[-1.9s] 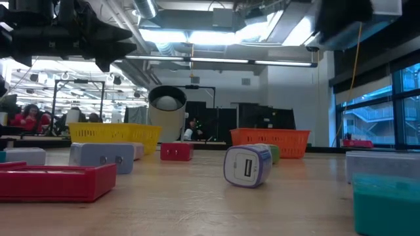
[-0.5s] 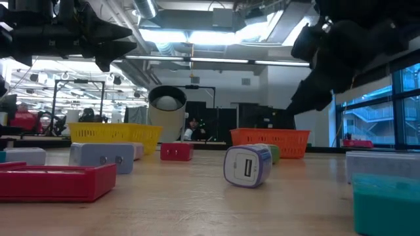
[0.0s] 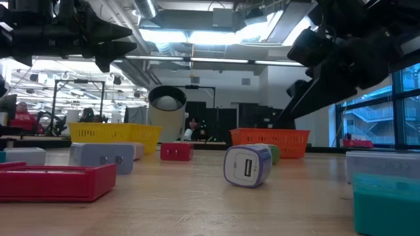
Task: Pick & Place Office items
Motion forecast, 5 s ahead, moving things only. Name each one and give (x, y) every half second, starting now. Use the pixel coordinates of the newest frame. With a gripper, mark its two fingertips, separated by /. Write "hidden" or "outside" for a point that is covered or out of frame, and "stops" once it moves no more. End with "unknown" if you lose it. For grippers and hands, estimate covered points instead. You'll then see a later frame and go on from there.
green charger: (270, 154) (270, 154) (271, 154) (273, 154) (274, 155) (273, 154) (272, 154) (268, 134) (263, 101) (257, 68) (262, 64)
robot's right gripper: (292, 116)/(279, 122) (284, 112)/(270, 117) (275, 140)/(259, 143) (275, 148)/(259, 151) (278, 156)/(263, 160) (275, 156)/(266, 160) (273, 156)/(267, 159) (266, 146)/(260, 149) (256, 123)/(250, 128) (249, 61)/(245, 67) (265, 66)/(263, 72)

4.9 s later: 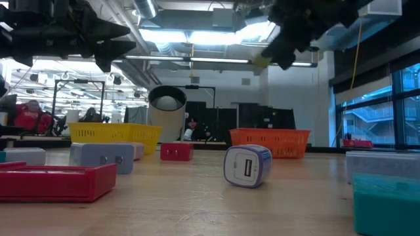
green charger: (262, 60) (261, 83) (272, 87) (273, 111) (274, 135) (274, 141) (274, 142) hidden hidden hidden hidden
robot's left gripper: (136, 44)/(131, 31) (137, 45)/(133, 32) (137, 48)/(134, 34) (137, 48)/(134, 34) (137, 48)/(134, 34) (137, 48)/(134, 34) (137, 48)/(134, 34) (137, 43)/(132, 29) (137, 11)/outside (122, 24)/(102, 1) (112, 46)/(80, 10)
robot's right gripper: (262, 57)/(259, 64) (255, 81)/(258, 86) (267, 87)/(272, 91) (273, 115)/(278, 118) (272, 134)/(277, 136) (272, 134)/(278, 136) (272, 134)/(278, 137) (269, 133)/(280, 137) (249, 99)/(256, 106) (275, 34)/(276, 48) (283, 41)/(283, 56)

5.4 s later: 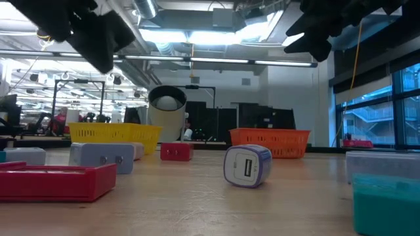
flat red box: (52, 182) (52, 182) (52, 182) (53, 182) (54, 182) (68, 165) (89, 136) (102, 115) (128, 67) (151, 26) (144, 48)
robot's left gripper: (105, 73)/(64, 44) (92, 121)/(43, 103) (94, 120)/(41, 93) (79, 163)/(19, 159) (66, 194)/outside (84, 153)/(43, 152) (104, 138)/(73, 135) (115, 133)/(89, 128) (146, 65)/(135, 57) (156, 31)/(153, 25) (146, 52)/(145, 49)
robot's right gripper: (286, 36)/(285, 52) (291, 35)/(288, 51) (291, 39)/(290, 54) (291, 38)/(290, 54) (294, 35)/(291, 52) (295, 33)/(291, 51) outside/(296, 16) (309, 14)/(294, 40) (306, 9)/(291, 34) (302, 1)/(286, 24) (271, 19)/(267, 33)

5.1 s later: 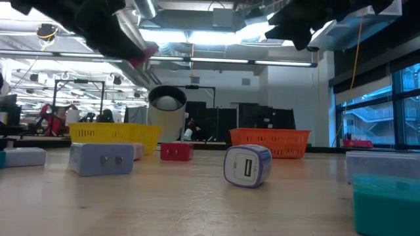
flat red box: (142, 54) (137, 72) (129, 90) (123, 102) (110, 122) hidden hidden hidden hidden hidden hidden
robot's left gripper: (144, 60)/(144, 56) (139, 75)/(139, 71) (128, 92)/(130, 89) (120, 109)/(121, 106) (107, 125)/(107, 123) (98, 140)/(97, 138) (101, 140)/(100, 139) (108, 135)/(105, 134) (131, 104)/(123, 99) (101, 100)/(78, 96) (86, 105)/(49, 106)

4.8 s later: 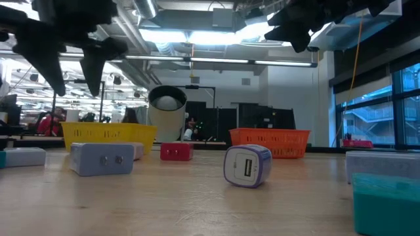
small white box: (24, 157) (24, 157) (30, 157) (45, 156) (53, 156) (53, 156) (53, 156) (68, 131) (87, 100) (108, 61) (128, 27)
robot's left gripper: (95, 96)/(65, 96) (67, 129)/(22, 131) (53, 149)/(4, 152) (67, 153)/(22, 158) (72, 158)/(29, 163) (63, 165)/(24, 169) (57, 166)/(25, 170) (56, 166)/(24, 169) (74, 140)/(49, 141) (130, 43)/(117, 36) (135, 37)/(131, 31)
robot's right gripper: (268, 25)/(265, 38) (267, 24)/(265, 38) (271, 17)/(267, 32) stops

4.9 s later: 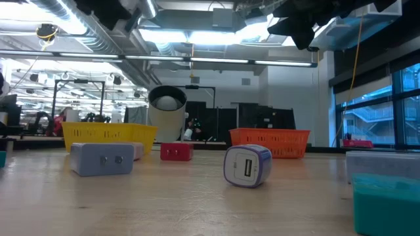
small white box: (129, 21) (125, 51) (116, 79) hidden hidden hidden hidden hidden hidden hidden hidden
robot's left gripper: (136, 27)/(130, 20) (132, 60)/(129, 54) (117, 102)/(114, 101) (108, 128)/(101, 128) (106, 137)/(98, 139) (115, 121)/(109, 122) (162, 66)/(167, 56) (159, 27)/(163, 20) (139, 29)/(143, 24) (133, 34)/(136, 29) (132, 35)/(135, 29)
robot's right gripper: (273, 16)/(268, 32) (274, 15)/(268, 31) (274, 14)/(268, 30) (273, 14)/(268, 29) (273, 14)/(269, 30) (271, 21)/(268, 36) (270, 44)/(269, 53) (243, 70)/(243, 73) (206, 94)/(206, 98) (181, 106)/(183, 119) (165, 107)/(174, 113)

